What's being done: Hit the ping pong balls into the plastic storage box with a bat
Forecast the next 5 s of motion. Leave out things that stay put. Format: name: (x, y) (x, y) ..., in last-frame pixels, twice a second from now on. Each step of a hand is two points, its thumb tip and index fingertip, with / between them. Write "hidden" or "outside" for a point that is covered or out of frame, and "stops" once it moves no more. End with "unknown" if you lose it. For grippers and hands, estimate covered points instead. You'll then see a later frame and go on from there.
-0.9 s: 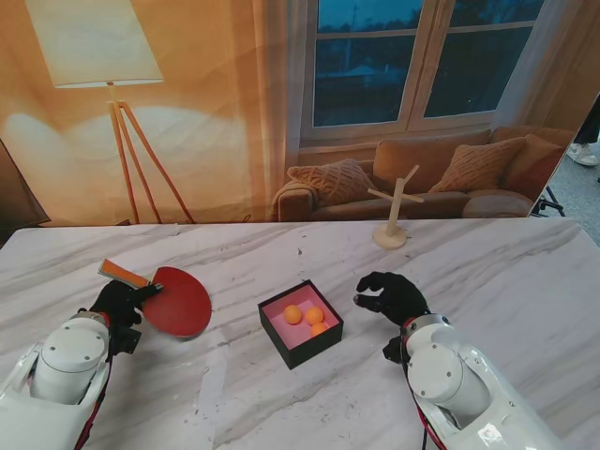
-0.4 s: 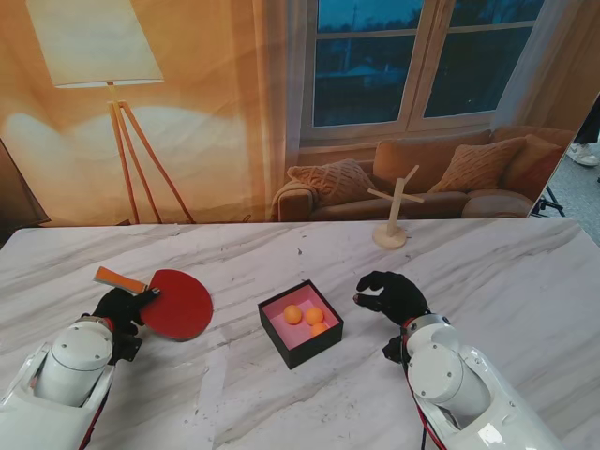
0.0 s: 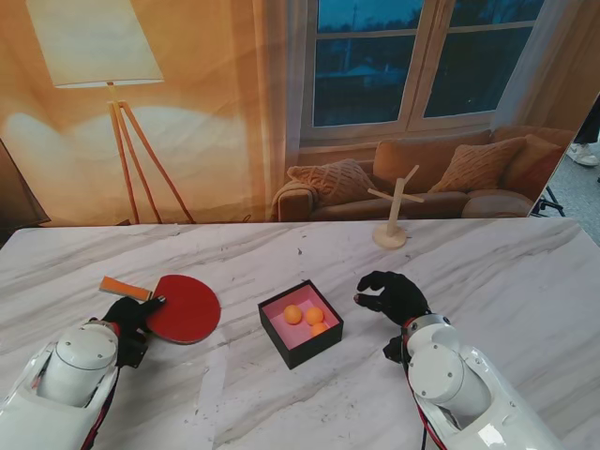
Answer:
red ping pong bat: (172, 306) (171, 308) (170, 312) stops
left robot hand: (162, 299)/(160, 308) (161, 307)/(158, 315) (160, 312)/(157, 320) (160, 318)/(156, 326) (155, 319)/(147, 323) (160, 318)/(149, 315) (189, 299)/(183, 284) (229, 280)/(230, 255) (260, 283)/(268, 253) (267, 291)/(276, 256) (265, 292)/(274, 253)
right robot hand: (356, 298)/(358, 290) (356, 299)/(358, 290) (354, 300)/(356, 290) (353, 301)/(355, 291) (353, 302)/(355, 291) (352, 302)/(353, 292) (350, 303)/(351, 287) (347, 302)/(346, 280) (349, 299)/(346, 271) stops

